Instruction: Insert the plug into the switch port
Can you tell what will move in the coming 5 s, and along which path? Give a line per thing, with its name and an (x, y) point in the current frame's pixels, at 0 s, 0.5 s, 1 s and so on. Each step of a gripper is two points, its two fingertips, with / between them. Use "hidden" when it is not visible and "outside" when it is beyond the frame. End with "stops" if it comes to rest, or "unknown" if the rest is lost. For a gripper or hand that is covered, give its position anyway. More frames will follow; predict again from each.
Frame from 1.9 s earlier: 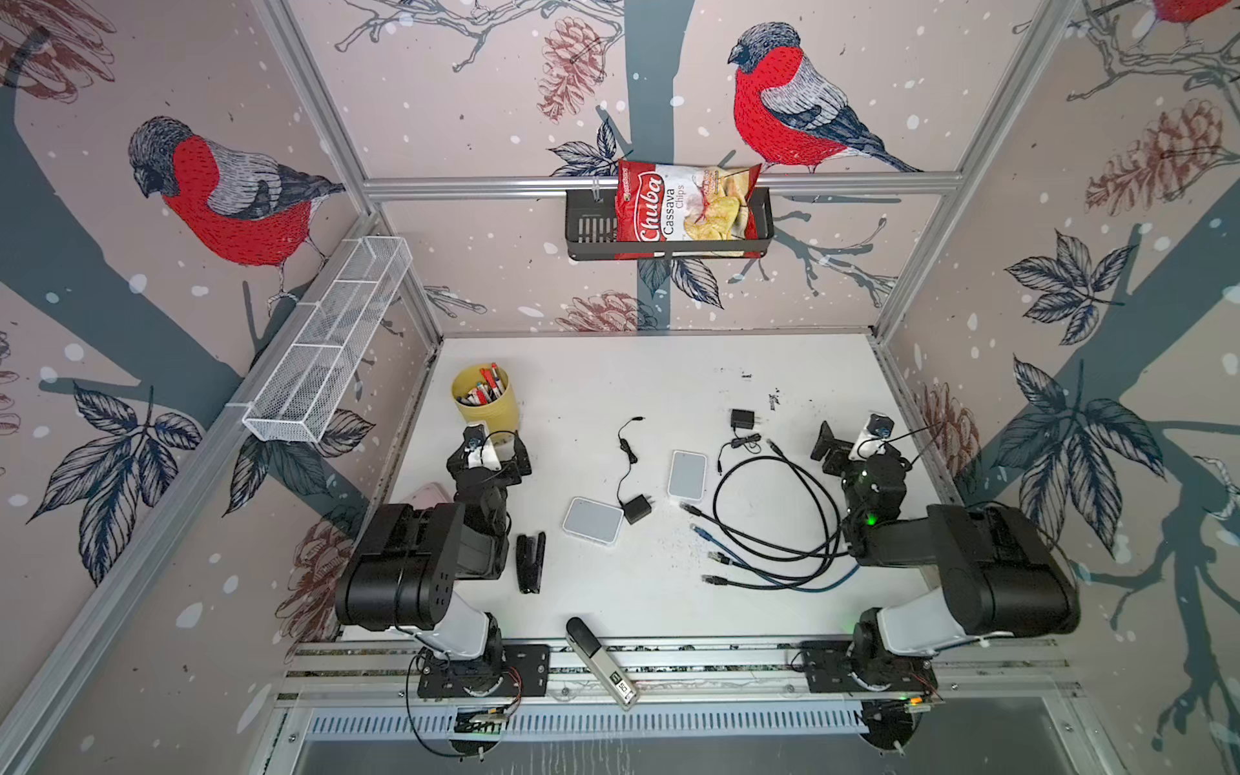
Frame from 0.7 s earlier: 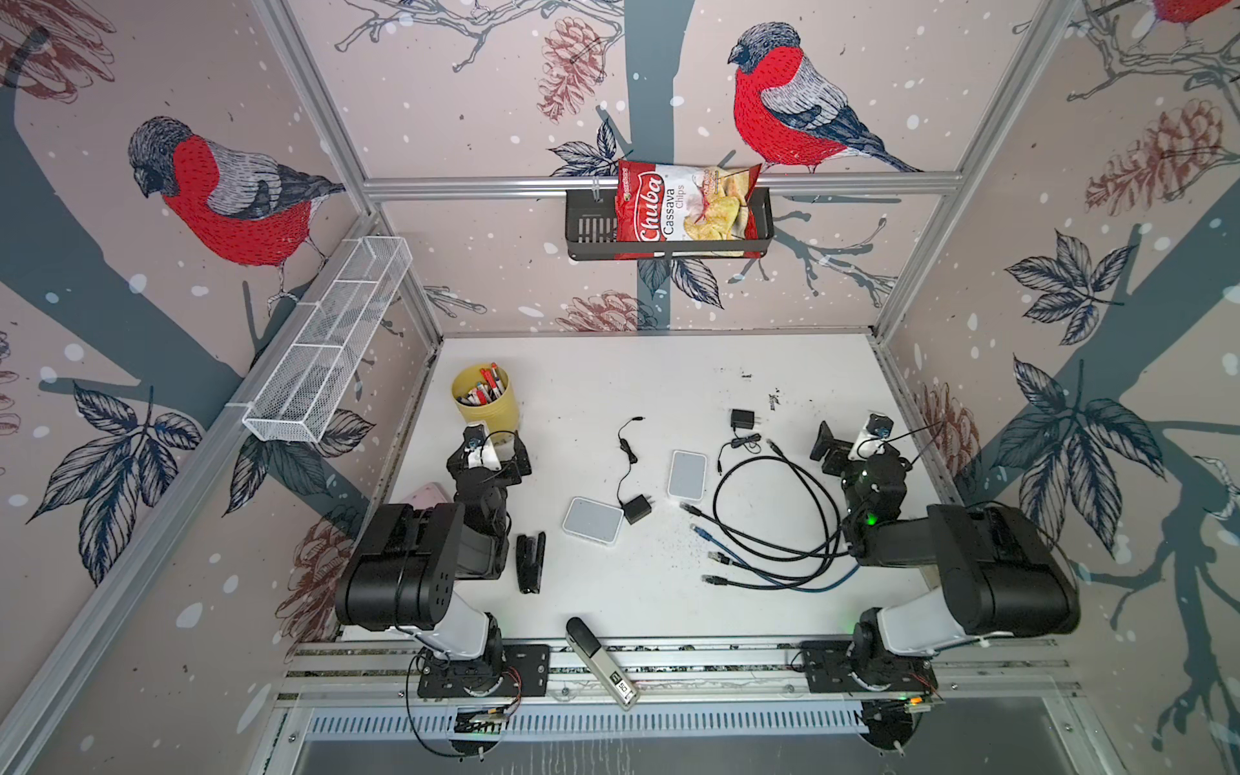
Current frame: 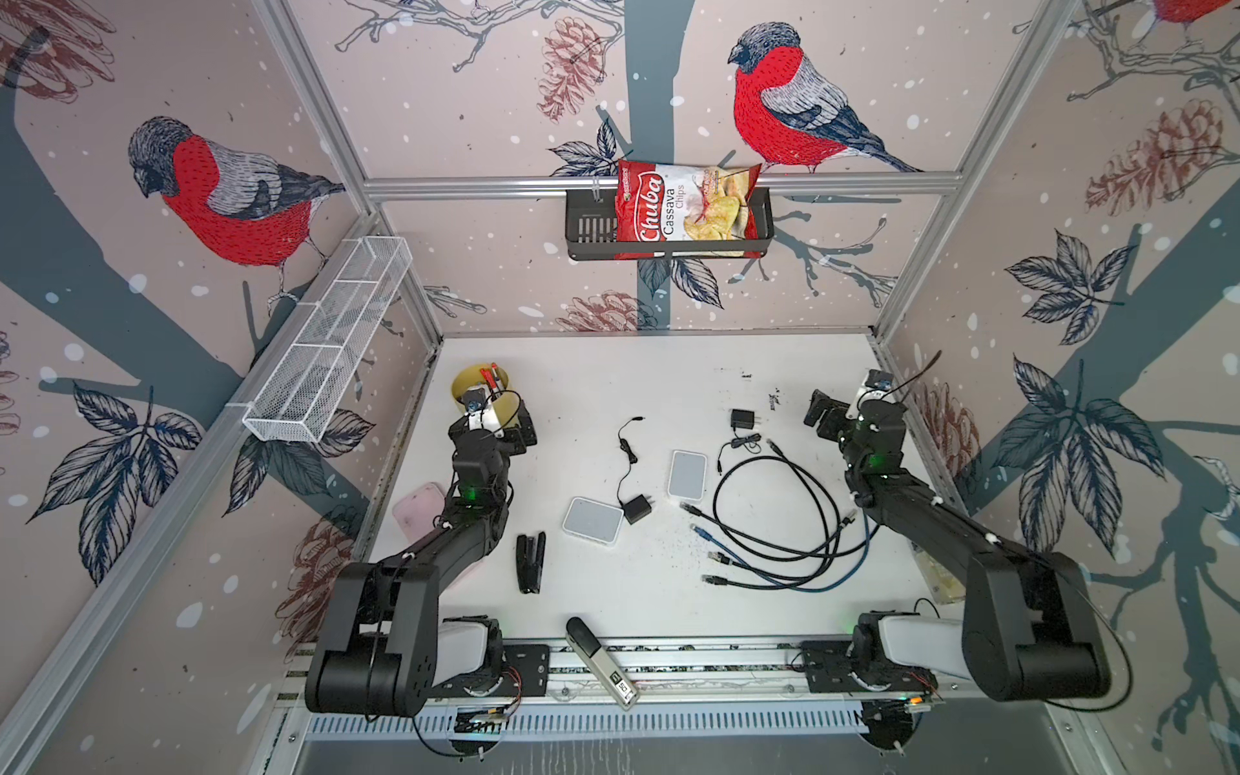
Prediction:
robot's left gripper: (471, 411)/(519, 403) (557, 418)/(602, 420) (615, 428)/(657, 438) (616, 441)/(657, 450) (616, 438)/(657, 446) (614, 440)/(656, 448) (628, 441)/(669, 454) (660, 444)/(701, 463) (670, 456)/(711, 473) (664, 469)/(703, 484) (670, 470)/(700, 482)
robot's right gripper: (817, 393)/(863, 407) (758, 418)/(800, 427) (725, 432)/(754, 435) (712, 449)/(726, 450) (715, 458)/(722, 458) (717, 459)/(719, 459) (720, 449)/(721, 450) (743, 423)/(744, 424) (775, 420)/(776, 421) (784, 427)/(785, 428) (785, 428)/(786, 429)

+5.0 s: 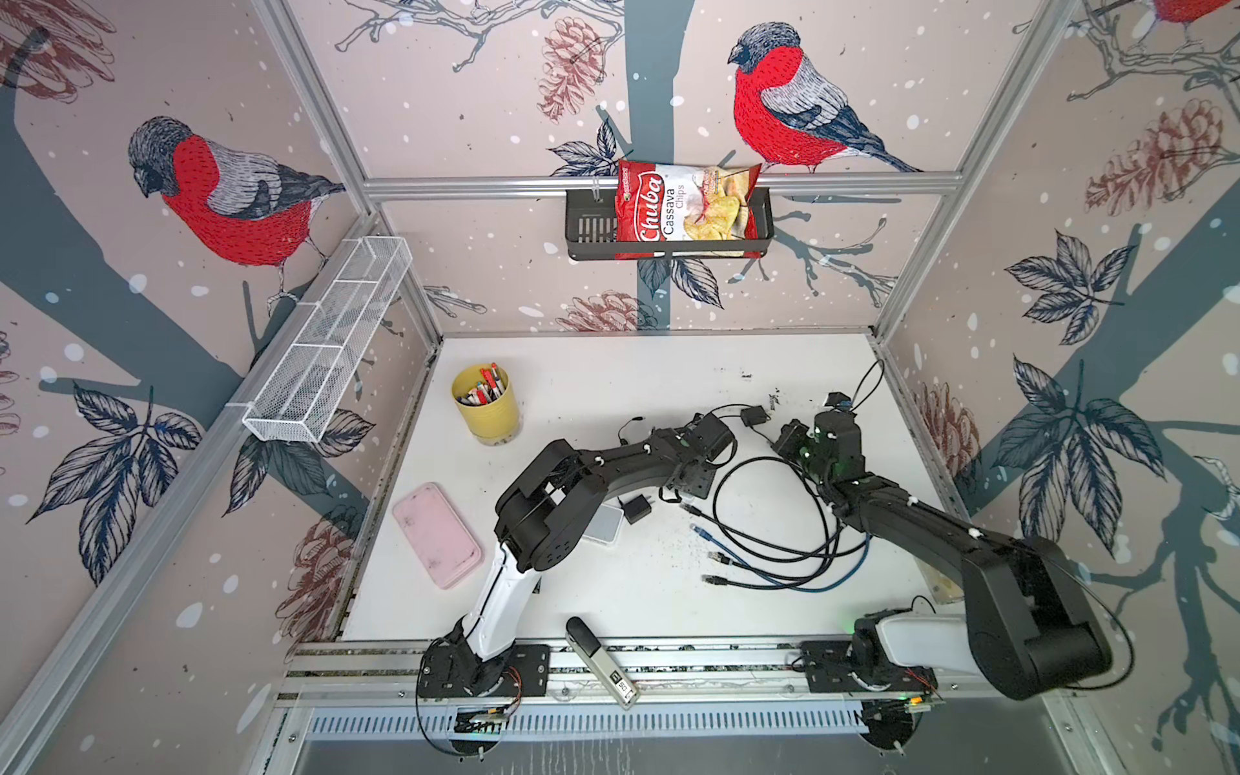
white network switch: (690, 475) (693, 475) (700, 473) (715, 470) (713, 479) (719, 469) stops
robot's left gripper: (670, 470)/(700, 482) (670, 468)/(700, 482) (687, 467)/(714, 487) (701, 461)/(725, 488) (703, 465)/(726, 495) (709, 456)/(733, 485) (709, 456)/(733, 484) (710, 455)/(734, 483) stops
robot's right gripper: (785, 428)/(786, 429) (775, 420)/(777, 420) (750, 410)/(751, 410) (740, 411)/(742, 411) (739, 423)/(740, 423) stops

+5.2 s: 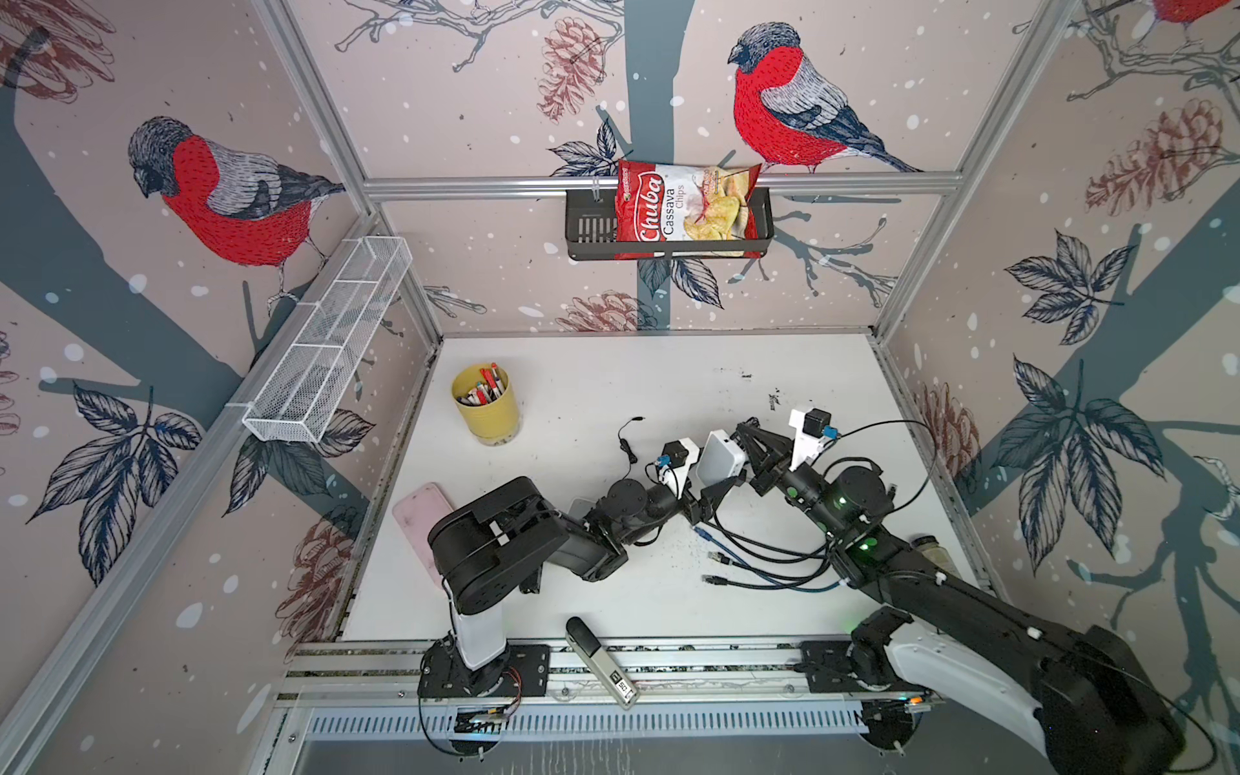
white network switch: (721, 459) (710, 463) (701, 468) (694, 475) (701, 477) stops
robot's left gripper: (709, 448)/(734, 474) (701, 444)/(727, 469) (682, 456)/(706, 485) (684, 456)/(706, 487) (692, 462)/(714, 493) stops

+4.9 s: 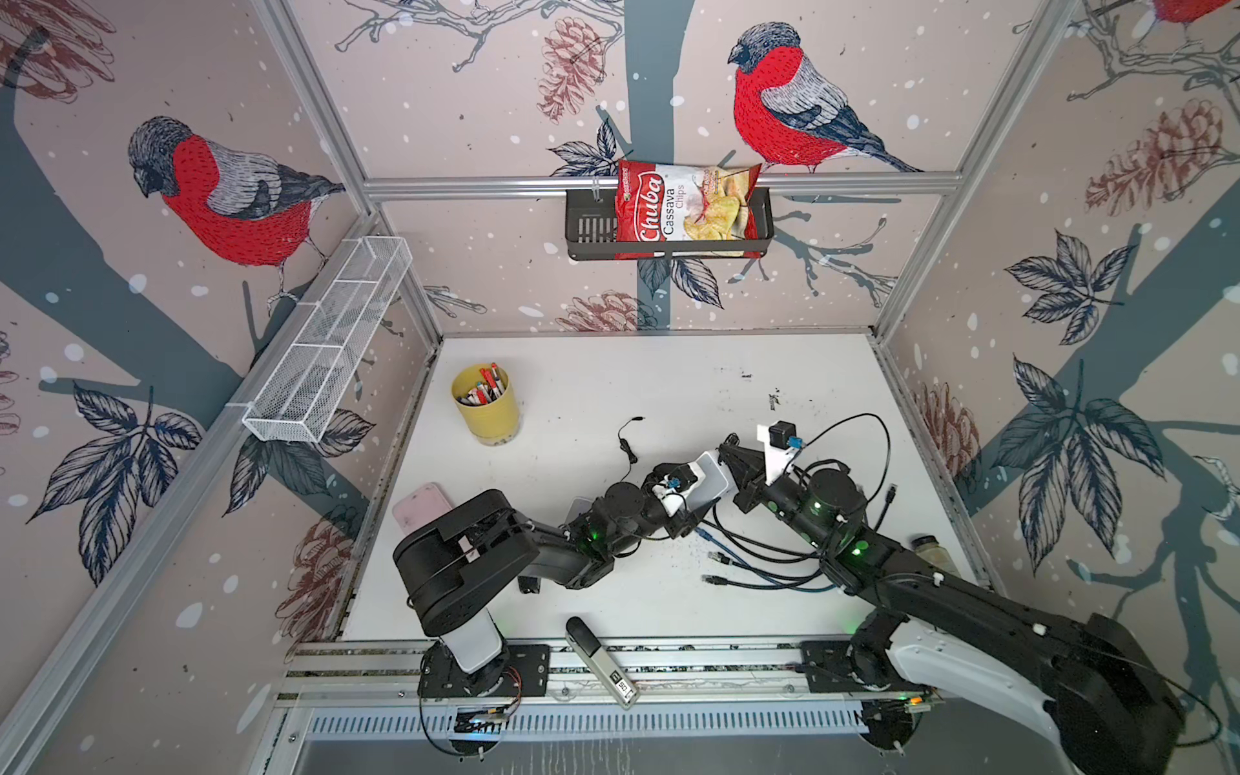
white network switch: (705, 479) (704, 476) (700, 473) (695, 469) (693, 465) (691, 461) (688, 447) (700, 425) (696, 418) (684, 438) (678, 455)
black power adapter with cord: (732, 448) (732, 448) (730, 447) (725, 445) (722, 443) (718, 441) (714, 440) (711, 452) (705, 457) (699, 455) (703, 438)
robot's left gripper: (694, 463)/(717, 494) (690, 461)/(714, 491) (687, 460)/(711, 489) (682, 454)/(707, 483) (680, 451)/(705, 480) (677, 449)/(703, 477) (674, 437)/(701, 461) (681, 417)/(709, 436) (674, 417)/(703, 432) (662, 427)/(691, 441) (660, 435)/(688, 449)
robot's right gripper: (721, 448)/(722, 447) (725, 448)/(726, 447) (716, 448)/(717, 447) (709, 444)/(710, 444) (706, 441)/(707, 440) (703, 437)/(716, 431) (707, 448)/(744, 435) (719, 463)/(757, 454) (699, 483)/(724, 476) (681, 487)/(697, 484) (691, 449)/(706, 449)

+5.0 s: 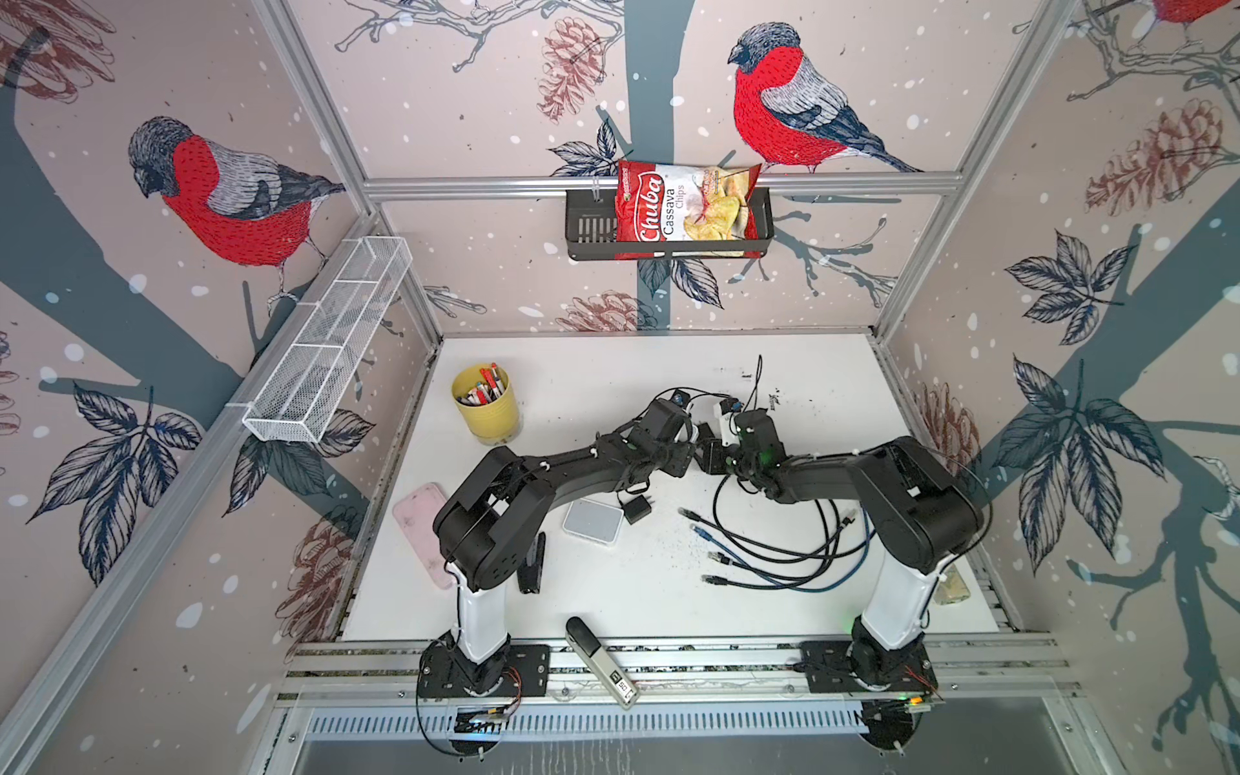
robot's left gripper: (660, 435)/(688, 449) (655, 449)/(682, 464) (659, 453)/(685, 470) (660, 454)/(686, 472) (655, 456)/(690, 481) (654, 456)/(689, 481) (639, 445)/(677, 467) (616, 444)/(656, 456) stops
robot's right gripper: (691, 449)/(706, 449) (699, 430)/(717, 431) (708, 436)/(733, 434) (712, 436)/(735, 423) (716, 468)/(739, 442) (718, 473)/(735, 447) (715, 474)/(729, 450) (702, 512)/(707, 492) (704, 524)/(706, 507) stops

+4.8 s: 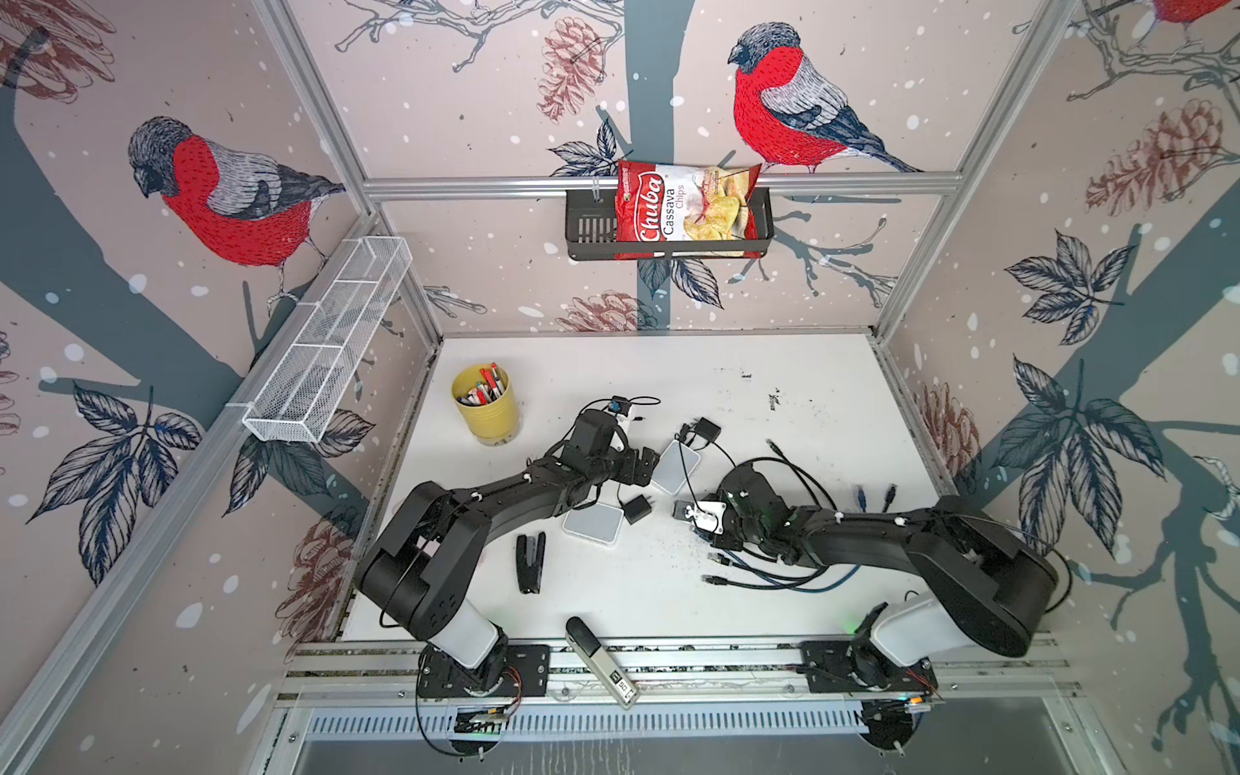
robot's left gripper: (618, 446)/(657, 457) (618, 446)/(657, 457) (619, 443)/(658, 455) (631, 434)/(669, 444) (647, 438)/(683, 446) (656, 445)/(690, 452) (648, 456)/(681, 463) stops
robot's right gripper: (697, 523)/(699, 505) (695, 521)/(697, 507) (695, 514)/(695, 510) (709, 493)/(711, 489) (709, 487)/(711, 484) (699, 480)/(701, 477) (696, 484)/(699, 481) (707, 488)/(709, 485) (694, 483)/(696, 479) (692, 477)/(694, 474) (685, 471)/(687, 468)

